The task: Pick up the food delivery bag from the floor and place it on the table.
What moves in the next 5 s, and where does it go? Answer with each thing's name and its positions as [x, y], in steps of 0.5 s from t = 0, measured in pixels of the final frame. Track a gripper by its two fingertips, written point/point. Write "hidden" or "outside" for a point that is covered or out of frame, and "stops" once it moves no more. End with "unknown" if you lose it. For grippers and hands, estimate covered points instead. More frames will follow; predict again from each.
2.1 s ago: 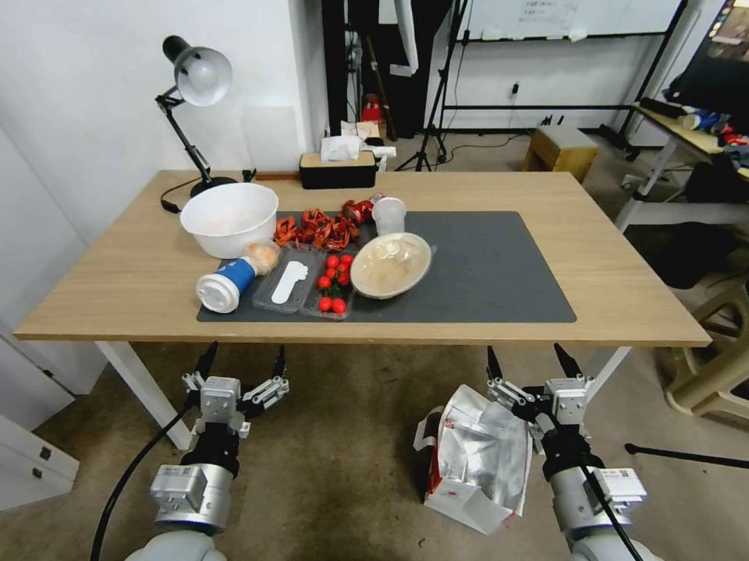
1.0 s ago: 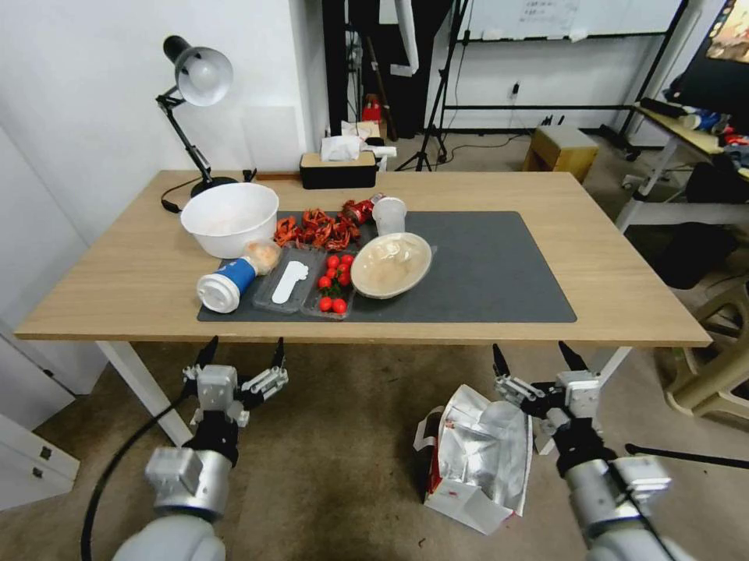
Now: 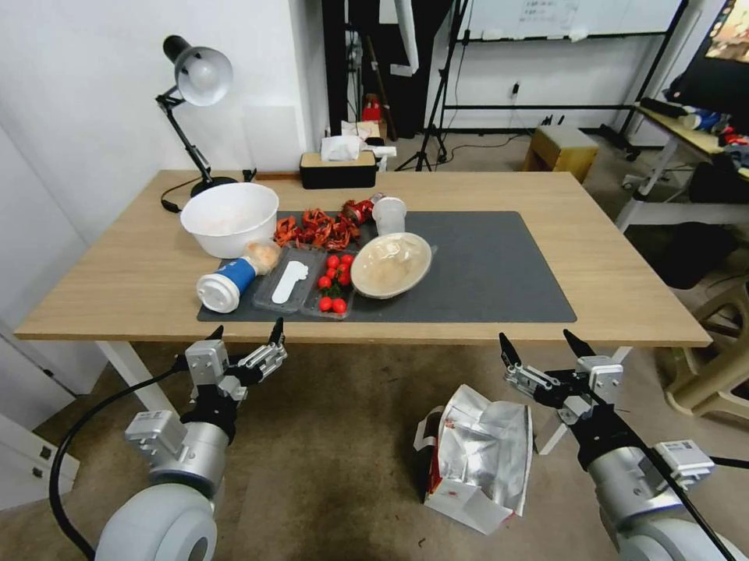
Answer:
red and white delivery bag: [476, 459] [478, 457] [480, 454] [482, 451] [484, 449] [485, 446] [487, 444] [489, 441] [491, 437] [493, 434] [494, 431]

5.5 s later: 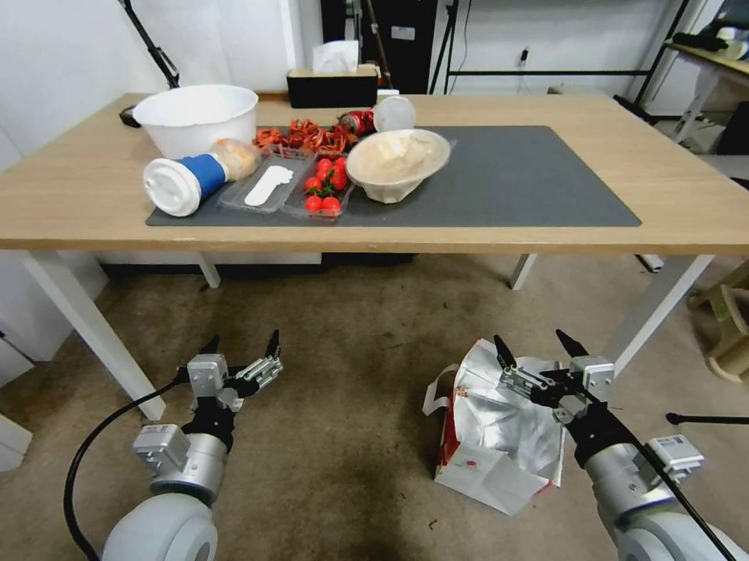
red and white delivery bag: [496, 428] [499, 424] [501, 420] [504, 416] [508, 412] [511, 407] stops
robot's right gripper: [557, 332]/[497, 337] [556, 331]/[496, 337] [556, 331]/[496, 337] [557, 332]/[496, 337] [556, 332]/[496, 337] [555, 332]/[495, 338] [556, 333]/[496, 338] [556, 333]/[496, 339] [588, 330]/[523, 341] [660, 369]/[591, 375] [633, 394]/[572, 399]

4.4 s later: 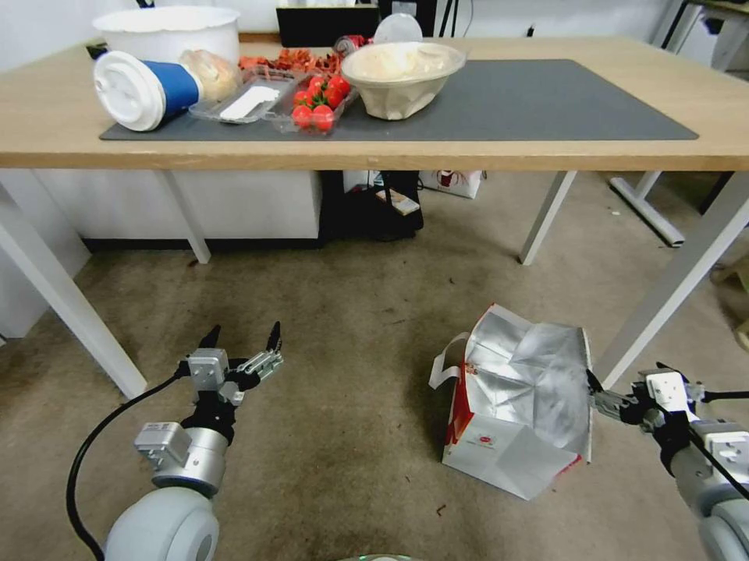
red and white delivery bag: [515, 403] [515, 403] [515, 403] [516, 403] [517, 402] [516, 401] [511, 399] [504, 413] [498, 432] [491, 450] [498, 459]
robot's left gripper: [222, 326]/[279, 323] [222, 327]/[279, 324] [220, 329]/[276, 325] [217, 329]/[274, 324] [214, 328]/[272, 322] [212, 326]/[270, 320] [208, 324]/[266, 318] [205, 322]/[263, 315] [201, 322]/[260, 315] stops
robot's right gripper: [654, 361]/[585, 368] [640, 392]/[578, 396] [618, 401]/[560, 405] [598, 410]/[543, 415] [597, 411]/[548, 414] [578, 410]/[561, 411] [565, 403]/[565, 403] [544, 373]/[543, 373] [523, 355]/[523, 355] [520, 359]/[520, 359] [517, 362]/[517, 362]

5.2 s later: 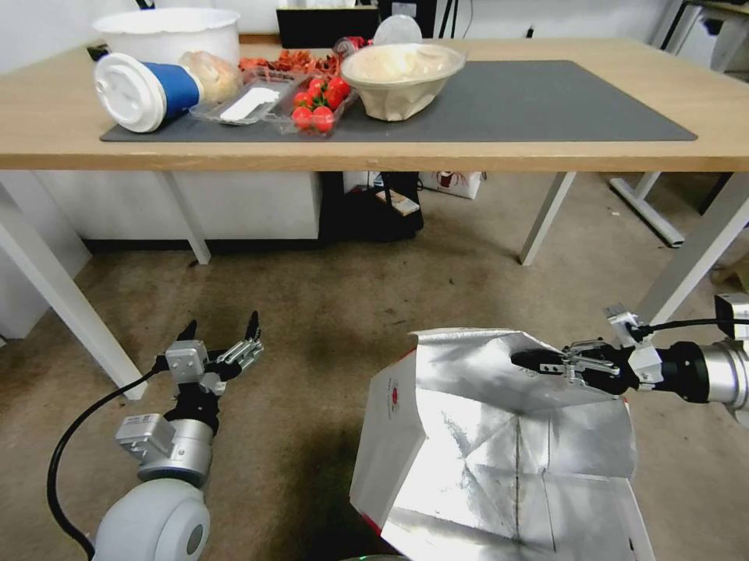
red and white delivery bag: [501, 463] [507, 470] [499, 473] [497, 479] stops
robot's right gripper: [517, 362]/[517, 362] [515, 361]/[515, 362] [510, 372]/[510, 372] [506, 377]/[506, 377] stops

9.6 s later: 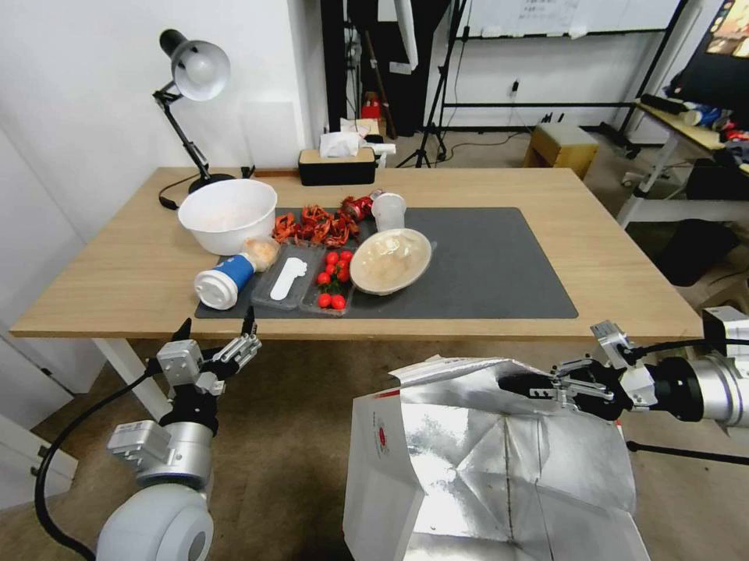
red and white delivery bag: [495, 485] [496, 484] [499, 481] [514, 461] [539, 422] [559, 363] [566, 243] [575, 162] [573, 183] [570, 204] [566, 220]
robot's right gripper: [504, 386]/[505, 386] [505, 386]/[505, 387] [512, 382]/[512, 382] [523, 368]/[523, 368] [538, 339]/[538, 339] [587, 245]/[587, 245] [630, 123]/[629, 123] [684, 123]/[684, 123] [651, 173]/[651, 173] [651, 175]/[651, 175] [655, 181]/[639, 161]

